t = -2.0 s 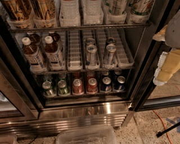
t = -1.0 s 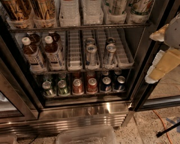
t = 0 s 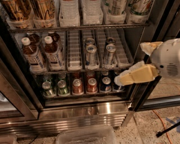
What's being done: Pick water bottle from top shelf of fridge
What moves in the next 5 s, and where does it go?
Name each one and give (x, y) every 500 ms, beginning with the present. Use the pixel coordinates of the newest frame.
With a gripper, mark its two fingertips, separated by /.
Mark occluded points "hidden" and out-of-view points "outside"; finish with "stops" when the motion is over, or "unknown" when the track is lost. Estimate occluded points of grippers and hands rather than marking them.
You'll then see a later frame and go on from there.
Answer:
robot gripper with yellow fingers: (116, 81)/(141, 45) (110, 71)/(143, 35) (109, 66)/(145, 28) (106, 60)/(144, 26) (103, 52)/(145, 25) (91, 48)/(135, 17) (88, 47)/(132, 15) (86, 46)/(125, 15) (85, 43)/(119, 12) (86, 40)/(123, 13) (87, 38)/(128, 14)

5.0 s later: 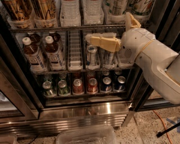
robot gripper with yellow fingers: (87, 38)/(128, 14) (86, 38)/(127, 14) (85, 38)/(125, 17) (88, 35)/(121, 18) (95, 28)/(112, 19) (94, 29)/(114, 19) (93, 29)/(115, 17) (91, 27)/(117, 12) (90, 25)/(114, 9) (89, 23)/(110, 7) (87, 20)/(107, 4)

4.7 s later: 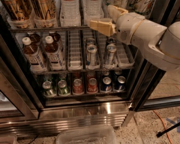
clear plastic water bottle: (92, 6) (92, 6) (92, 6) (92, 6) (91, 5) (90, 5) (89, 4) (89, 3) (89, 3) (90, 2) (92, 1)
robot gripper with yellow fingers: (88, 22)/(109, 6) (86, 19)/(106, 3) (84, 17)/(104, 1) (81, 16)/(102, 0) (78, 15)/(100, 0) (78, 13)/(98, 0) (77, 11)/(96, 0) (80, 7)/(94, 0) (81, 6)/(94, 0) (82, 6)/(95, 0) (83, 4)/(98, 0)

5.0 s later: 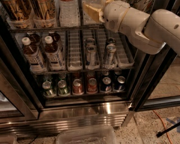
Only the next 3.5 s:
clear plastic water bottle: (92, 1) (93, 1) (89, 2) (84, 5) (83, 10) (83, 17) (83, 24) (83, 28)
robot gripper with yellow fingers: (83, 4)/(98, 0) (83, 3)/(98, 0) (79, 7)/(95, 1) (74, 13)/(89, 2) (73, 22)/(87, 7) (75, 32)/(86, 15) (77, 42)/(86, 23) (78, 48)/(86, 28)

